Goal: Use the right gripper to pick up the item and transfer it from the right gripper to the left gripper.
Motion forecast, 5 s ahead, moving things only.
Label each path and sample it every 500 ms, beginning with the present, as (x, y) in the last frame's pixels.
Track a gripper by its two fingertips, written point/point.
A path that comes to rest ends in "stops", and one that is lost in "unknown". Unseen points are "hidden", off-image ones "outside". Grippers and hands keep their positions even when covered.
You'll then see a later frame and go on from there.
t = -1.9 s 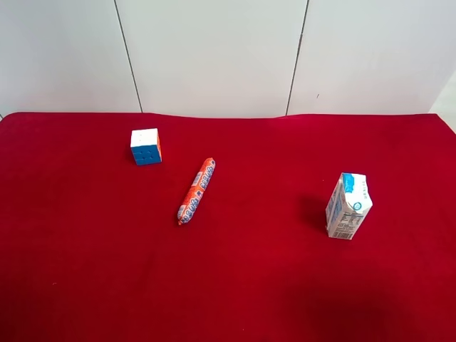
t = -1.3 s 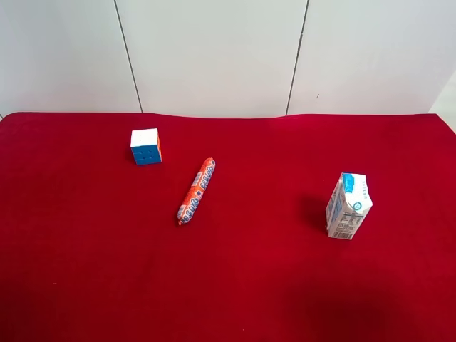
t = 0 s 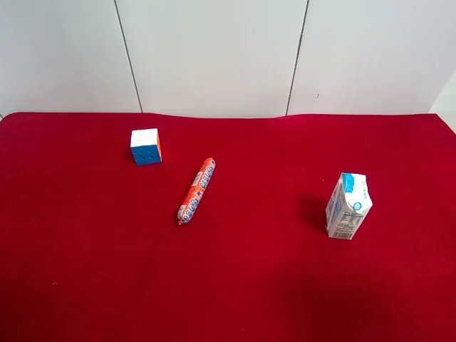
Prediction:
white and blue milk carton: (348, 206) (348, 206) (348, 206) (348, 206) (348, 206) (348, 205) (345, 202) (336, 189) (319, 168) (302, 146) (268, 152)
right gripper: outside outside (343, 166)/(416, 166) (337, 177)/(405, 175) (326, 195)/(387, 191) (333, 202)/(371, 197) (339, 198)/(364, 193) (332, 186)/(354, 179) (320, 164)/(335, 155) (308, 142)/(317, 130) (279, 151)/(287, 136)

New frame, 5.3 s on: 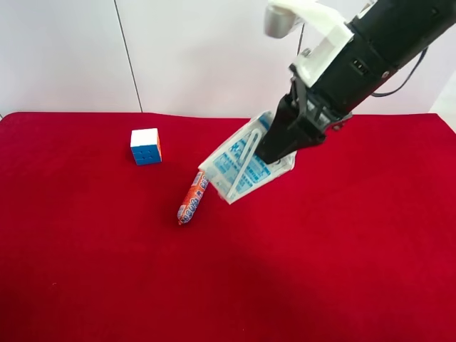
white and blue milk carton: (247, 157) (216, 168) (185, 179) (160, 188) (138, 175) (123, 164) (124, 166) (129, 171) stops
left gripper: outside outside outside (81, 250)/(78, 173) (105, 245)/(95, 164) (115, 230)/(98, 156) (116, 221)/(98, 158) (114, 213)/(98, 164) stops
right gripper: (261, 158)/(269, 142) (234, 171)/(240, 146) (207, 184)/(211, 150) (186, 194)/(187, 153) (165, 182)/(168, 138) (149, 174)/(156, 128) (136, 178)/(148, 115) (122, 184)/(140, 102) (206, 209)/(205, 108) (364, 184)/(352, 80) outside

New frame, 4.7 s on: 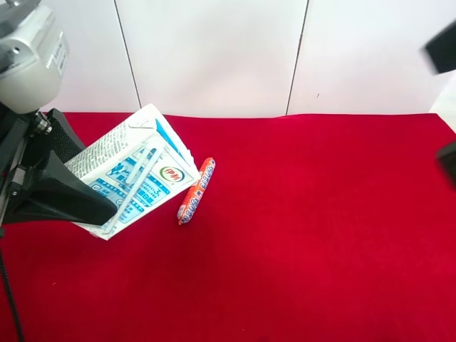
white and blue milk carton: (130, 172) (130, 172) (130, 172) (130, 172) (131, 168) (133, 153) (135, 138) (92, 146) (45, 150) (66, 176) (71, 182)
left gripper: (114, 212)/(98, 165) (114, 212)/(98, 165) (114, 212)/(98, 165) (114, 212)/(98, 165) (115, 207)/(99, 162) (120, 191)/(102, 150) (124, 176)/(106, 138) (86, 173)/(71, 149) (52, 170)/(34, 153) (73, 192)/(55, 178) (78, 197)/(60, 183)

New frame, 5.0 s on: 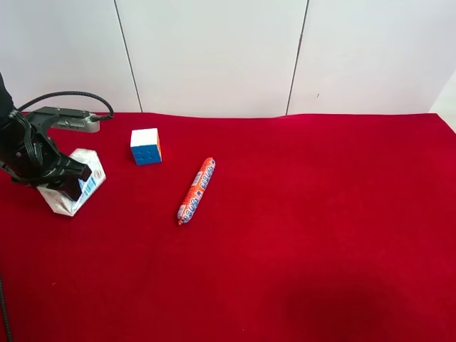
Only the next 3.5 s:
white and blue milk carton: (71, 182) (80, 195) stops
left gripper: (78, 197)/(60, 184) (91, 191)/(34, 185) (66, 167)/(1, 160) outside outside outside outside outside

